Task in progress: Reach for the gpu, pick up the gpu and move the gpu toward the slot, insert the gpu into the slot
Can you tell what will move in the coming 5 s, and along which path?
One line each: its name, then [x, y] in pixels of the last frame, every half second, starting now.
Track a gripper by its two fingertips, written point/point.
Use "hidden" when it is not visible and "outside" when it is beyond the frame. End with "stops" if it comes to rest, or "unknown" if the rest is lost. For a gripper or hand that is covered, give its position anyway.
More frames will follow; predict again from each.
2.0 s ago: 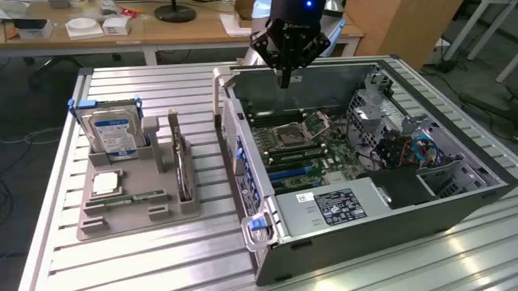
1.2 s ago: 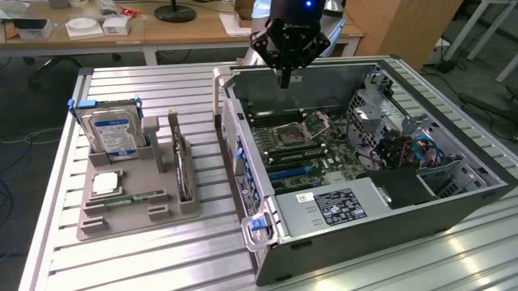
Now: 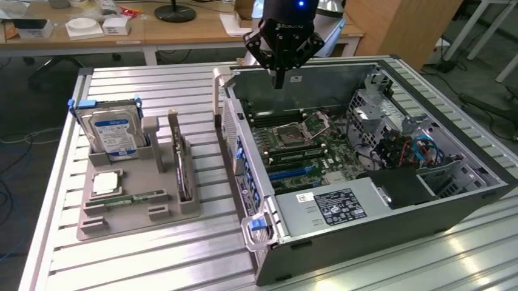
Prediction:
robot gripper: [275, 88]/[279, 89] [272, 89]/[276, 89] [269, 89]/[273, 89] [266, 90]/[270, 90] [264, 90]/[268, 90] [261, 90]/[265, 90] [258, 90]/[262, 90] [256, 91]/[260, 91] [253, 91]/[257, 91] [250, 91]/[254, 91] [248, 91]/[252, 91]

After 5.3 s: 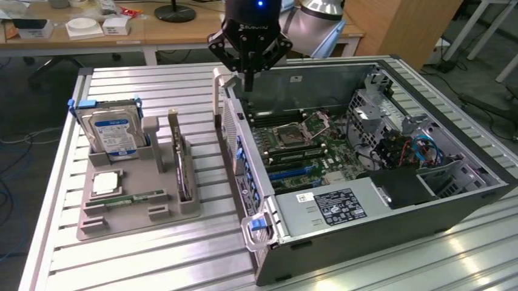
robot gripper: [246, 91]/[250, 91] [244, 92]/[248, 92] [241, 92]/[245, 92] [239, 92]/[243, 92] [236, 92]/[240, 92] [233, 93]/[238, 93] [230, 93]/[235, 93] [228, 93]/[232, 93] [225, 93]/[229, 93] [222, 94]/[226, 94] [219, 94]/[224, 94]

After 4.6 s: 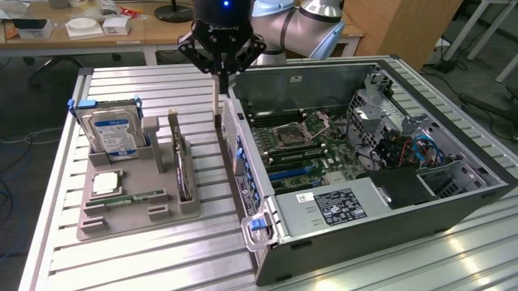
robot gripper: [222, 94]/[226, 94] [219, 94]/[223, 94] [216, 94]/[221, 94] [213, 95]/[218, 95] [210, 95]/[215, 95] [208, 95]/[213, 95] [205, 96]/[210, 96] [202, 96]/[207, 96] [199, 96]/[204, 96] [196, 96]/[201, 96] [193, 97]/[198, 96]

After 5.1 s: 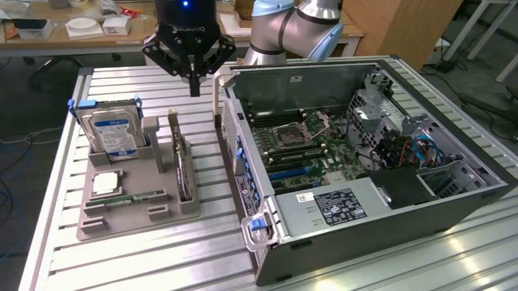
robot gripper: [193, 97]/[197, 96] [189, 97]/[194, 96] [186, 97]/[190, 97] [182, 98]/[187, 97] [178, 98]/[183, 98] [174, 99]/[180, 99] [171, 99]/[177, 99] [168, 99]/[174, 99] stops

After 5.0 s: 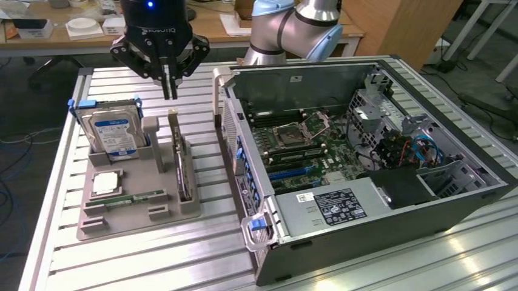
robot gripper: [167, 99]/[175, 99] [160, 99]/[181, 98] [155, 100]/[186, 97] [153, 100]/[188, 97] [152, 100]/[189, 98] [150, 101]/[191, 98] [150, 102]/[191, 98] stops

